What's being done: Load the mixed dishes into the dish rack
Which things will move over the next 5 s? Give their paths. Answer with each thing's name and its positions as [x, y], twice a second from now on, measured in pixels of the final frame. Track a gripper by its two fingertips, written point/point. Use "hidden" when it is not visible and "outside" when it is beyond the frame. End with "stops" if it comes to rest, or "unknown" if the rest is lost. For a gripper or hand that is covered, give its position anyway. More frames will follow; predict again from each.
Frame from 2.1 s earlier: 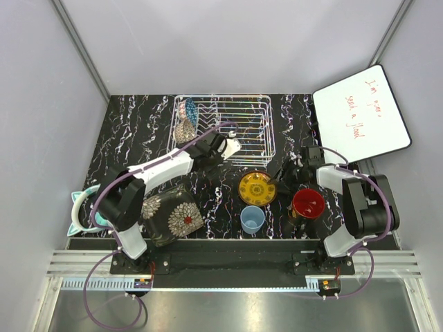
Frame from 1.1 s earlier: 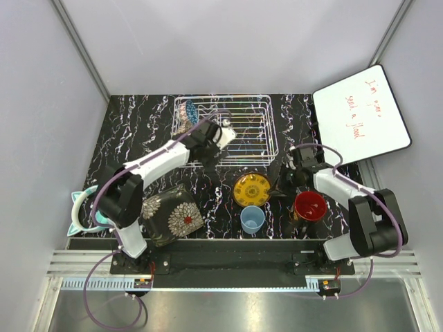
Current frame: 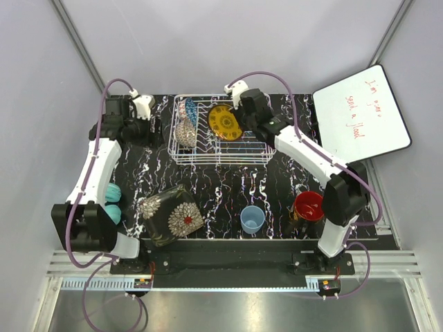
yellow round plate: [226, 122] [217, 124] [207, 133] [206, 138] stops
robot's left gripper: [146, 138]/[164, 142] [147, 143]/[164, 146] [147, 145]/[164, 148] [147, 145]/[164, 148] [146, 145]/[163, 148] [137, 142]/[156, 148] [136, 185]/[149, 198] [139, 194]/[152, 208] [140, 192]/[152, 206] [142, 188]/[154, 201] [140, 188]/[153, 199]
robot's right gripper: [242, 117]/[242, 117] [231, 118]/[231, 118] [219, 128]/[219, 128] [220, 134]/[220, 134] [213, 141]/[223, 132] [227, 133]/[250, 122] [212, 185]/[228, 176] [200, 198]/[211, 192] [189, 208]/[197, 202] [188, 208]/[192, 205] [188, 206]/[192, 204]

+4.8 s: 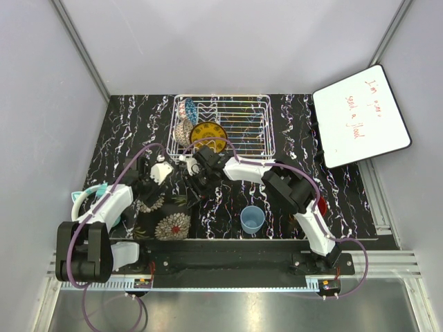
black floral square plate: [163, 216] [168, 217] [189, 209] [194, 207] [195, 207] [195, 207] [195, 207] [195, 207] [195, 207] [193, 208] [191, 211]
robot's left gripper: [142, 188]/[154, 200] [132, 177]/[148, 187] [130, 182]/[144, 193] [148, 188]/[158, 203] [159, 203]/[166, 219] [161, 209]/[167, 223] [163, 194]/[170, 210] [163, 206]/[169, 221] [166, 203]/[173, 218] [169, 204]/[176, 219] [171, 202]/[178, 217]
robot's right gripper: [188, 207]/[192, 205] [191, 202]/[194, 199] [207, 184]/[209, 183] [211, 194]/[220, 189] [212, 198]/[220, 195] [212, 200]/[217, 199] [212, 201]/[217, 199] stops

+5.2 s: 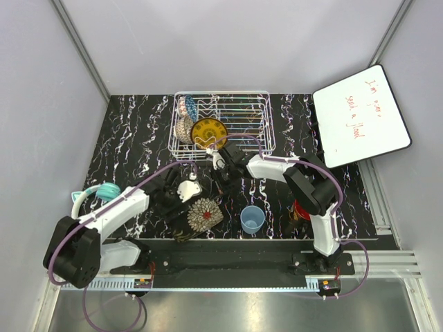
black floral square plate: [191, 211] [198, 206] [202, 196] [200, 175] [195, 154] [194, 145] [194, 136] [194, 129] [187, 124] [183, 126] [187, 132]
robot's left gripper: [168, 203]/[175, 217] [150, 170]/[164, 184] [152, 176]/[164, 185] [153, 170]/[162, 175] [157, 175]/[166, 179] [167, 158]/[176, 159] [172, 151]/[175, 151] [171, 136]/[172, 136] [171, 115]/[174, 113] [176, 112]/[181, 111] [184, 118]/[187, 116]
robot's right gripper: [212, 199]/[212, 199] [215, 192]/[215, 192] [218, 177]/[218, 177] [216, 157]/[216, 157] [214, 138]/[214, 138] [209, 129]/[209, 129] [212, 118]/[212, 118] [216, 116]/[216, 116] [215, 125]/[215, 125] [207, 138]/[207, 138] [195, 135]/[202, 136]

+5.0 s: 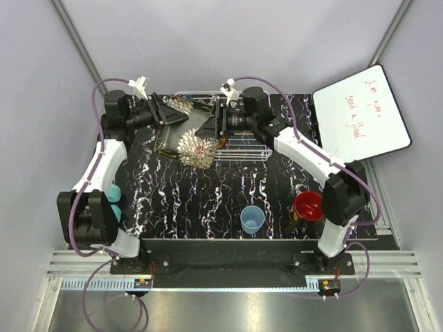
yellow round plate: [208, 133] [208, 133] [208, 133] [208, 133] [208, 133] [210, 139] [217, 161] [218, 168] stops
black floral square plate: [188, 132] [191, 129] [222, 98] [241, 95] [243, 100] [243, 105] [244, 113] [251, 125] [249, 139] [243, 149] [237, 149]
white wire dish rack: [222, 126] [222, 126] [222, 126] [222, 126] [222, 126] [225, 133] [236, 157] [238, 164] stops
brown patterned bowl: hidden hidden [185, 129] [185, 129] [185, 129] [188, 133] [199, 147] [200, 153] stops
blue and pink patterned bowl: hidden hidden [188, 108] [188, 108] [188, 108] [193, 112] [213, 126] [216, 132] stops
robot's left gripper: [184, 118]/[187, 116] [181, 122]/[185, 115] [155, 117]/[165, 114] [156, 136]/[171, 134] [163, 146]/[177, 148] [173, 147]/[175, 148] [179, 157]/[179, 157] [170, 163]/[181, 168] [164, 164]/[181, 171] stops
robot's right gripper: [195, 135]/[202, 136] [197, 132]/[199, 132] [232, 93]/[235, 91] [250, 89]/[253, 87] [247, 91]/[250, 89] [247, 99]/[249, 96] [246, 105]/[248, 103] [256, 118]/[259, 116] [253, 135]/[256, 132] [247, 143]/[249, 141] [240, 142]/[242, 140]

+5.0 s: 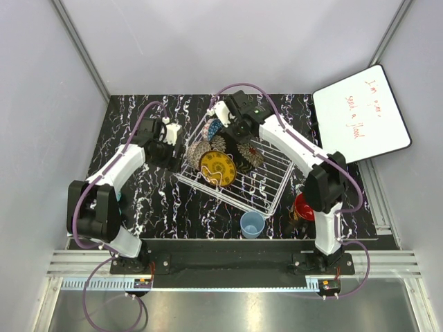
yellow round plate: [217, 168] [215, 166] [214, 166] [214, 166] [214, 166] [214, 166] [214, 166] [214, 166] [214, 166] [212, 165] [205, 162]
black floral square plate: [237, 149] [234, 147] [229, 145] [224, 142] [221, 142] [222, 143] [222, 143] [222, 143] [222, 143] [220, 142] [206, 138]
white wire dish rack: [236, 163] [234, 160] [233, 160] [233, 160] [233, 160] [233, 160] [233, 160] [233, 160] [233, 160] [231, 159] [220, 153]
brown patterned bowl: [199, 154] [196, 153] [195, 156] [195, 156] [195, 156] [195, 156] [194, 156] [193, 156] [193, 156] [191, 156] [183, 158]
robot's right gripper: [240, 142]/[242, 140] [236, 140]/[238, 138] [224, 134]/[228, 129] [215, 130]/[219, 125] [204, 138]/[218, 123] [210, 136]/[227, 120] [240, 112]/[264, 105] [283, 153]/[290, 153] [280, 164]/[293, 166] [284, 163]/[287, 164] [269, 146]/[275, 146]

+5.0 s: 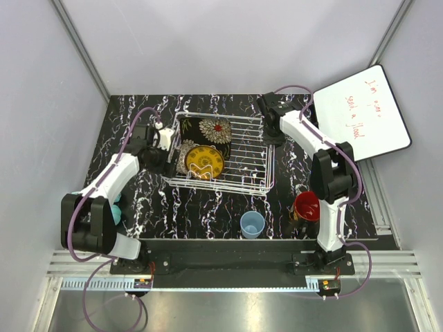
skull-patterned mug with red interior: [308, 210] [308, 210] [308, 210] [308, 212] [308, 213] [300, 190] [276, 132] [229, 102] [208, 97] [198, 87] [196, 79]
robot's left gripper: [157, 168]/[176, 175] [153, 168]/[172, 175] [139, 155]/[160, 160] [139, 157]/[160, 161] [137, 155]/[160, 160] [141, 137]/[163, 143] [170, 125]/[183, 128] [189, 132]/[196, 134] [197, 122]/[205, 123] [198, 118]/[206, 115] [197, 111]/[201, 108]
robot's right gripper: [269, 146]/[275, 146] [266, 138]/[290, 140] [284, 186]/[306, 191] [284, 208]/[302, 214] [289, 213]/[292, 213] [284, 185]/[287, 186] [267, 130]/[269, 130] [228, 97]/[229, 98] [206, 94]/[207, 95] [197, 87]/[197, 87] [194, 83]/[194, 84]

